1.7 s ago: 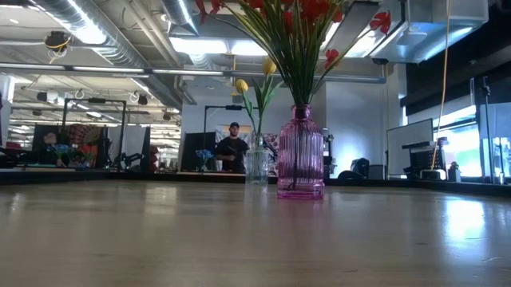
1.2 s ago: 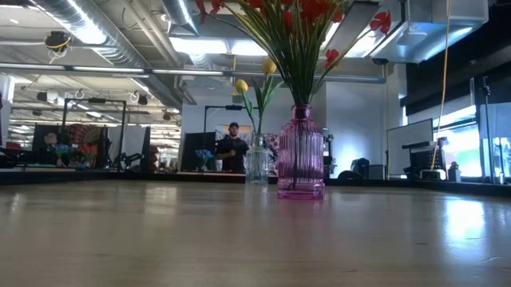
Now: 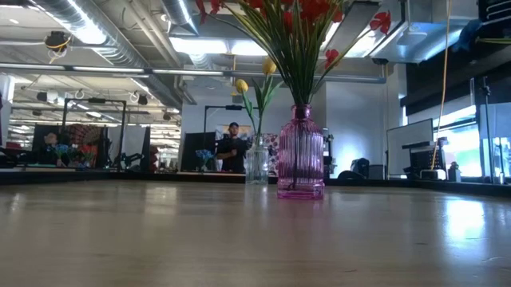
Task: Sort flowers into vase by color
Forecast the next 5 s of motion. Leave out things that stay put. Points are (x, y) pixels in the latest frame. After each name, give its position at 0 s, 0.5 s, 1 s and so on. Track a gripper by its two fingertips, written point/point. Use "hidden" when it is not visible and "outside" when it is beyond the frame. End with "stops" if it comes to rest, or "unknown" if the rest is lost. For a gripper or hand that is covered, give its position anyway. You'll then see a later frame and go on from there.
robot's left gripper: outside outside outside outside outside outside outside outside outside (152, 17)/outside (151, 19)/(136, 2)
robot's right gripper: outside outside outside outside outside outside outside outside outside/(389, 5) (416, 21)/(413, 32) (418, 34)/(418, 34)

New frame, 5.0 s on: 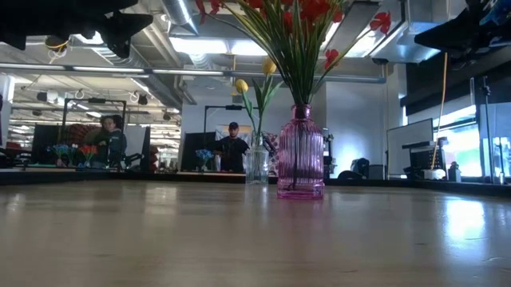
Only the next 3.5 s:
robot's left gripper: (151, 19)/(136, 2) (143, 6)/outside (123, 27)/(99, 11) (118, 51)/(95, 37) (126, 61)/(107, 49) stops
robot's right gripper: (418, 34)/(418, 34) (415, 36)/(415, 37) (421, 47)/(420, 47) (407, 70)/(406, 71) stops

